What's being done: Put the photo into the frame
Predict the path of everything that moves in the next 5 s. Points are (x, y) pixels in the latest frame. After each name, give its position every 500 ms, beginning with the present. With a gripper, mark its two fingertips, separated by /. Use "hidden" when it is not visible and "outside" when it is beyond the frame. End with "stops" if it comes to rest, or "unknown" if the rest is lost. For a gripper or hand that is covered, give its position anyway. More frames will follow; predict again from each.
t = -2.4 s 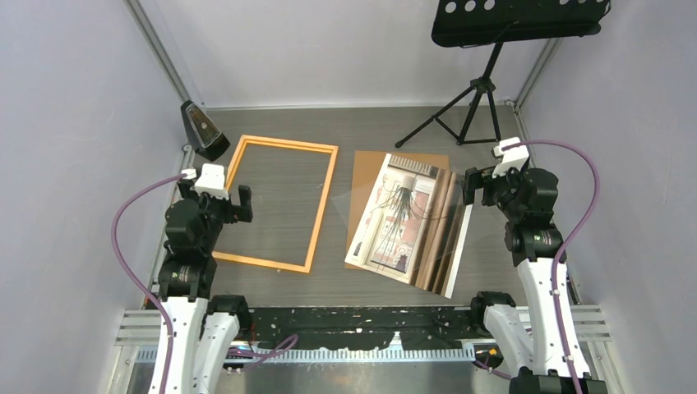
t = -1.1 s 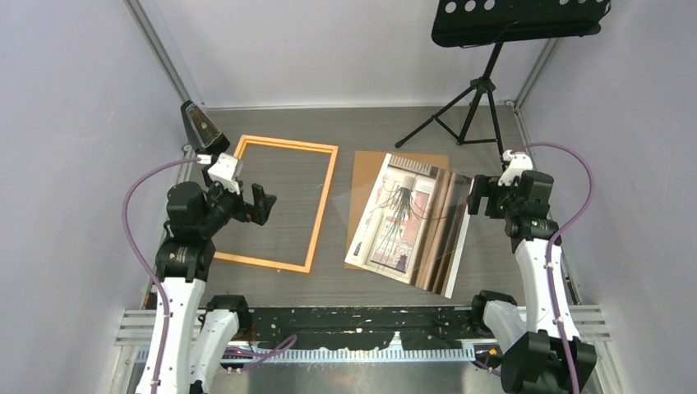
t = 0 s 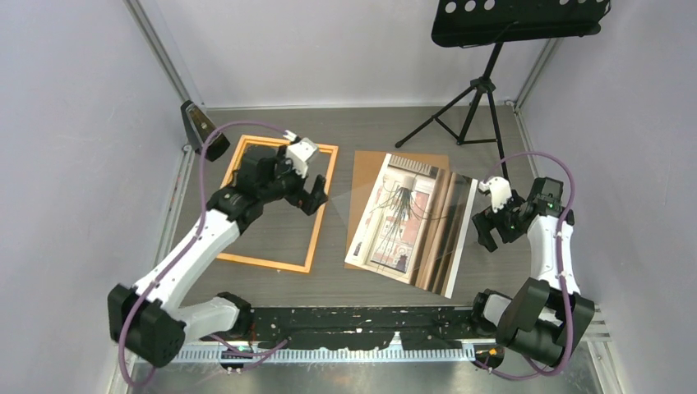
robot's left gripper: (304, 176)/(328, 197) (345, 173)/(364, 191) (342, 187)/(362, 203) (340, 187)/(361, 201) (340, 193)/(360, 206) (342, 194)/(361, 206) (343, 207)/(360, 216) (340, 219)/(355, 225) (341, 230)/(353, 233) stops
robot's right gripper: (480, 241)/(504, 224) (482, 255)/(505, 236) (485, 248)/(509, 230) (482, 236)/(507, 219) (479, 232)/(504, 216) (479, 232)/(504, 215) (478, 232)/(503, 216) (474, 230)/(498, 213) (468, 228)/(492, 210) stops

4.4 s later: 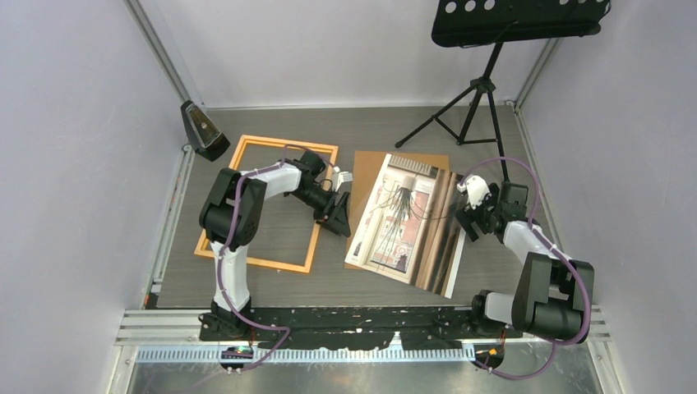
clear glazing sheet: (403, 219) (403, 219) (403, 219) (404, 219) (405, 219) (406, 217) (402, 210) (386, 194) (363, 184) (339, 182) (329, 179)
robot's left gripper: (342, 234)/(351, 235) (345, 231)/(352, 231) (350, 229)/(356, 227) (356, 230)/(362, 226) (367, 229)/(372, 226) (372, 227)/(372, 227) (366, 214)/(366, 214) (351, 196)/(351, 196) (327, 190)/(327, 190) (305, 187)/(305, 187) (296, 182)/(296, 182)
robot's right gripper: (466, 227)/(490, 209) (466, 226)/(490, 208) (465, 226)/(490, 209) (465, 226)/(490, 209) (464, 226)/(489, 209) (464, 226)/(489, 210) (464, 207)/(492, 193) (444, 191)/(469, 182) (415, 189)/(436, 180) (393, 187)/(409, 182) (383, 192)/(393, 191)

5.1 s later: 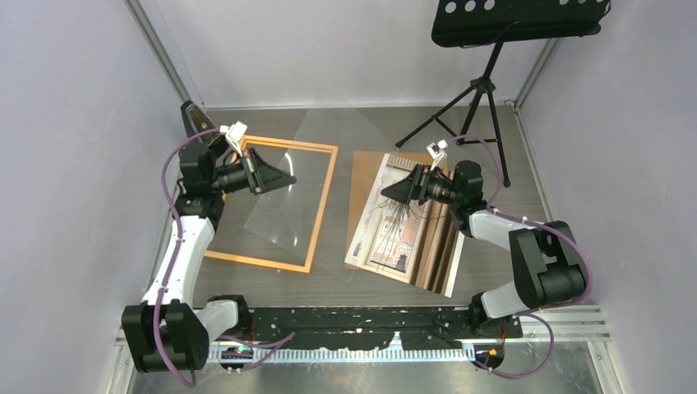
clear glazing sheet: (327, 178) (326, 175) (325, 177) (327, 176) (333, 173) (336, 171) (338, 169) (339, 168) (342, 171) (333, 171) (304, 172)
robot's left gripper: (294, 178)/(295, 178) (293, 171)/(293, 171) (293, 171)/(293, 170) (292, 172)/(292, 172) (292, 176)/(292, 176) (291, 178)/(291, 178) (291, 178)/(292, 178) (290, 179)/(292, 179) (269, 179)/(286, 177) (232, 188)/(258, 184) (202, 201)/(232, 197)
robot's right gripper: (382, 192)/(393, 190) (380, 196)/(390, 196) (373, 195)/(380, 198) (364, 191)/(367, 192) (378, 177)/(379, 177) (381, 175)/(381, 175) (379, 177)/(379, 176) (378, 177)/(378, 177) (379, 178)/(379, 178) (367, 169)/(368, 169) (336, 164)/(336, 164)

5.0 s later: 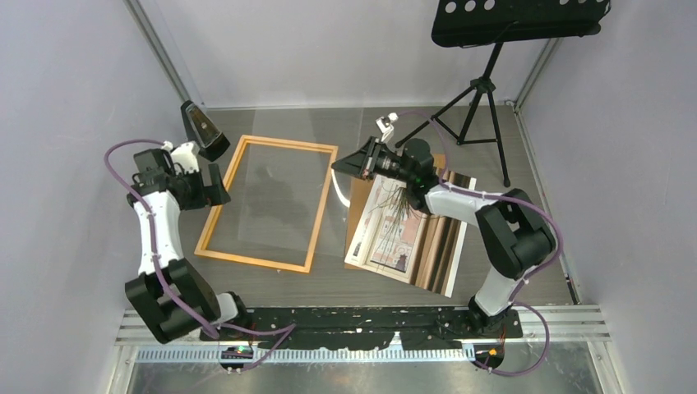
clear glazing sheet: (302, 172) (293, 175) (293, 176) (293, 178) (307, 174) (317, 173) (316, 173) (313, 173) (308, 176) stops
orange wooden picture frame: (271, 201) (271, 201) (273, 202) (278, 202) (292, 198) (300, 198) stops
robot's left gripper: (198, 203)/(228, 198) (191, 224)/(218, 216) (204, 244)/(227, 235) (210, 244)/(233, 237) (230, 240)/(251, 236) (239, 240)/(258, 238) (228, 229)/(251, 227) (222, 219)/(247, 216) (220, 213)/(246, 209) stops

